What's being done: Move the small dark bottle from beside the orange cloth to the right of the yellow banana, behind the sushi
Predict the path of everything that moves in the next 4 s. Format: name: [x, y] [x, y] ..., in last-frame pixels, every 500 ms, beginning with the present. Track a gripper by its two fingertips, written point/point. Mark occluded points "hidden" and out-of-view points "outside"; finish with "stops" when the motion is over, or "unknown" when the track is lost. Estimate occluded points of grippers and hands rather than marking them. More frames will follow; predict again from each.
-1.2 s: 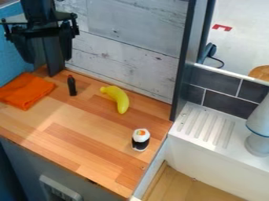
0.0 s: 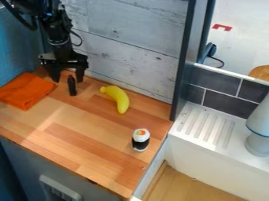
small dark bottle: [72, 86] [71, 86] [70, 86] [85, 70] [131, 82] [159, 110] [159, 114] [156, 112] [153, 109]
black robot gripper: [56, 82]/[80, 82] [59, 84]/[77, 83] [62, 85]/[75, 84] [78, 68]/[89, 67] [124, 80]/[136, 80] [152, 109]/[164, 111] [150, 115]/[164, 118] [144, 114]/[162, 118] [138, 113]/[160, 118]

